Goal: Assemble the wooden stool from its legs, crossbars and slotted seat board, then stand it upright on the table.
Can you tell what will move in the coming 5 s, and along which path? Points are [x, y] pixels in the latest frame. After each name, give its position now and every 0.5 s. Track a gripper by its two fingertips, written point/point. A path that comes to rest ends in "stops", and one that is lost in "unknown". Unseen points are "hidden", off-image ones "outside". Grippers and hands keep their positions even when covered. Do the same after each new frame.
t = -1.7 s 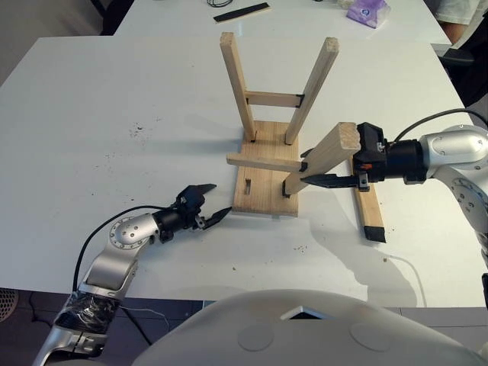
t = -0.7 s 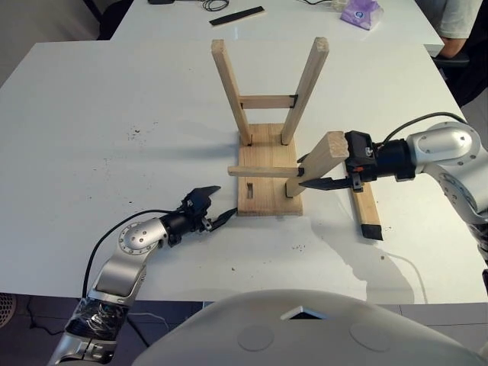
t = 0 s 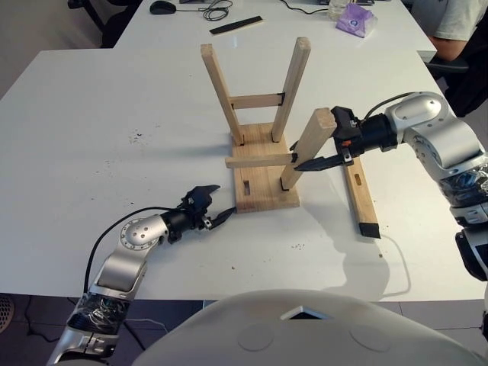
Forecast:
wooden stool: [269, 134] [269, 134] [271, 135] [275, 139] [284, 134] [278, 134] [285, 143] [289, 143] [290, 137] stops
left gripper: [220, 186]/[236, 207] [220, 186]/[236, 206] [221, 187]/[237, 207] [222, 190]/[239, 210] [228, 188]/[248, 207] [228, 188]/[247, 207] [226, 186]/[245, 205] [228, 181]/[246, 203] [217, 171]/[236, 191] [213, 177]/[233, 197] [214, 182]/[234, 201]
right gripper: [290, 149]/[294, 169] [289, 149]/[294, 169] [291, 151]/[295, 171] [295, 156]/[300, 176] [307, 149]/[312, 169] [302, 153]/[308, 172] [303, 173]/[303, 191] [303, 181]/[299, 198] [311, 172]/[306, 191] [360, 128]/[356, 159] [364, 156]/[356, 179]

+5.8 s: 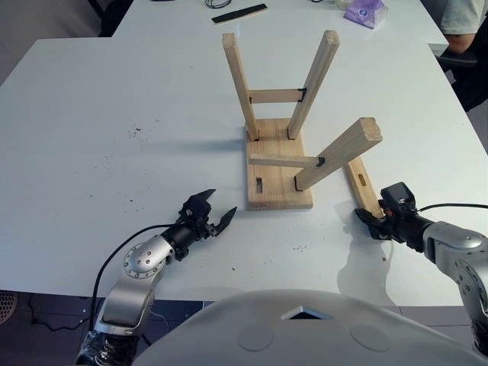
wooden leg with black tip: [366, 192] [362, 139] [358, 86] [333, 76] [294, 95] [255, 114] [238, 125] [220, 135] [203, 146] [216, 161] [219, 165]
left gripper: [216, 189]/[237, 207] [246, 110]/[274, 142] [276, 32]/[310, 78] [290, 25]/[321, 75] [292, 67]/[314, 113] [294, 109]/[307, 151] [267, 117]/[279, 154] [240, 126]/[251, 156] [213, 134]/[223, 159] [227, 149]/[234, 174] [230, 154]/[234, 179]
right gripper: [371, 201]/[355, 210] [360, 159]/[350, 185] [348, 116]/[346, 159] [338, 109]/[339, 157] [330, 126]/[330, 171] [322, 143]/[320, 185] [345, 119]/[342, 156] [368, 95]/[364, 127] [391, 72]/[386, 98] [378, 82]/[373, 109] [369, 93]/[363, 119]

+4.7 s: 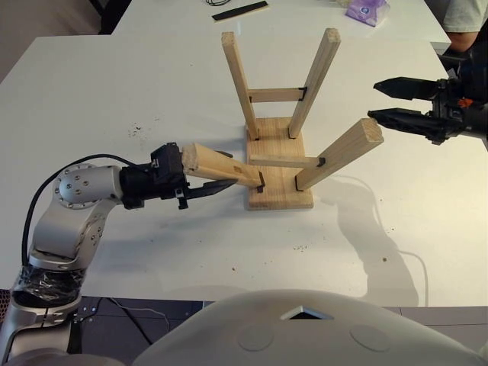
wooden stool: [291, 137] [281, 143] [271, 152] [275, 153] [286, 140] [291, 124] [292, 117] [294, 115] [295, 114] [293, 113] [287, 111]
wooden leg with black tip: [222, 168] [218, 167] [217, 179] [221, 174] [238, 161] [250, 145] [255, 137] [258, 132] [259, 131] stops
left gripper: [233, 156]/[238, 180] [230, 158]/[233, 183] [231, 171]/[231, 196] [234, 167]/[234, 191] [249, 153]/[252, 175] [258, 139]/[263, 159] [262, 131]/[267, 150] [264, 126]/[270, 145] stops
right gripper: [373, 86]/[368, 114] [367, 96]/[361, 122] [366, 100]/[357, 127] [356, 104]/[349, 132] [358, 43]/[340, 60] [331, 32]/[304, 48] [300, 68]/[273, 85] [288, 90]/[263, 103] outside [433, 28]/[387, 47] [365, 63]/[352, 95]

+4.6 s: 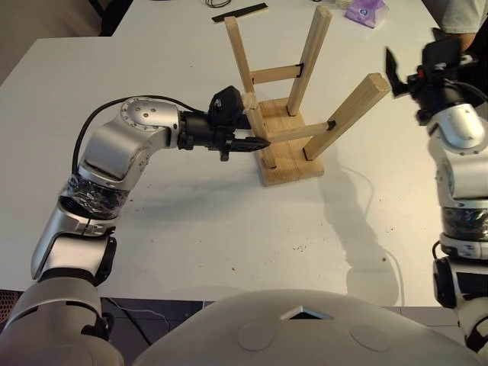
wooden stool: [293, 113] [285, 111] [275, 109] [274, 115] [273, 121] [280, 115] [282, 114] [282, 120] [282, 129] [282, 139] [289, 140]
wooden leg with black tip: [258, 130] [256, 128] [244, 127] [255, 141] [266, 154] [310, 141] [321, 137] [330, 142] [339, 142] [346, 125] [352, 125]
left gripper: [265, 124]/[271, 143] [262, 122]/[268, 141] [250, 122]/[256, 141] [256, 145]/[264, 169] [261, 168]/[272, 197] [296, 161]/[309, 191] [183, 123]/[208, 141] [180, 133]/[202, 151] [202, 157]/[221, 178] [182, 174]/[208, 191] [170, 156]/[197, 173]
right gripper: [433, 28]/[387, 47] [348, 72]/[343, 107] [321, 83]/[319, 113] [338, 121]/[334, 152] [355, 159]/[349, 190] [348, 160]/[340, 189] [346, 155]/[333, 181] [344, 154]/[331, 181] [345, 158]/[331, 185] [352, 170]/[343, 204] [347, 179]/[343, 217]

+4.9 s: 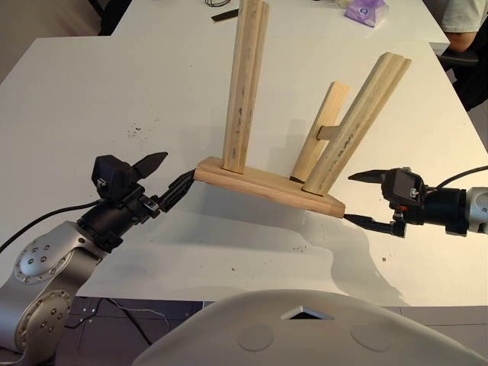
wooden stool: [291, 138] [283, 148] [275, 157] [270, 165] [270, 164] [266, 160] [272, 150] [287, 178] [292, 201] [260, 164] [251, 146]
wooden leg with black tip: [355, 124] [341, 127] [327, 130] [316, 132] [317, 131] [312, 119] [312, 94] [318, 123] [322, 146] [294, 120] [286, 102]
left gripper: [168, 153]/[196, 169] [178, 169]/[202, 190] [188, 186]/[207, 210] [199, 200]/[215, 225] [211, 204]/[224, 220] [211, 209]/[222, 224] [197, 201]/[201, 214] [194, 213]/[188, 226] [230, 255]/[234, 271] [172, 176]/[180, 187] [170, 165]/[180, 175]
right gripper: [348, 178]/[343, 216] [347, 184]/[341, 221] [346, 190]/[338, 226] [341, 196]/[333, 229] [328, 205]/[319, 223] [336, 202]/[330, 216] [363, 178]/[358, 192] outside [355, 297]/[370, 313] [261, 223]/[262, 237] [276, 176]/[284, 204]

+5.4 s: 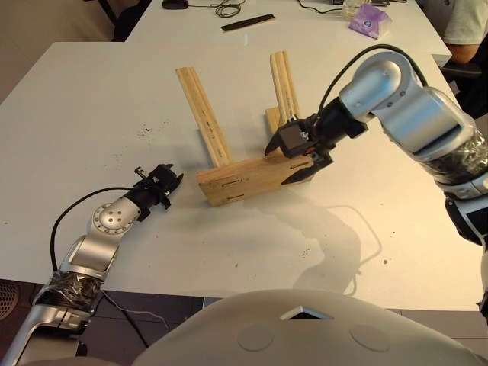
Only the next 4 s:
wooden stool: [254, 146] [254, 146] [260, 140] [235, 91] [318, 55] [360, 60] [366, 63] [368, 64] [371, 63]
wooden leg with black tip: [288, 103] [288, 104] [298, 105] [284, 98] [331, 95] [345, 104] [345, 108] [347, 108] [352, 108]
left gripper: [174, 164]/[184, 173] [185, 166]/[195, 174] [183, 167]/[194, 175] [181, 165]/[192, 173] [154, 160]/[168, 165] [141, 157]/[154, 163] [140, 157]/[152, 163] [142, 157]/[154, 163] [147, 156]/[160, 160]
right gripper: [265, 156]/[281, 184] [258, 162]/[268, 190] [261, 152]/[261, 177] [242, 90]/[232, 104] [337, 25]/[335, 16] [387, 38]/[389, 18] [399, 56]/[409, 27] [404, 76]/[414, 47] [406, 114]/[364, 124]

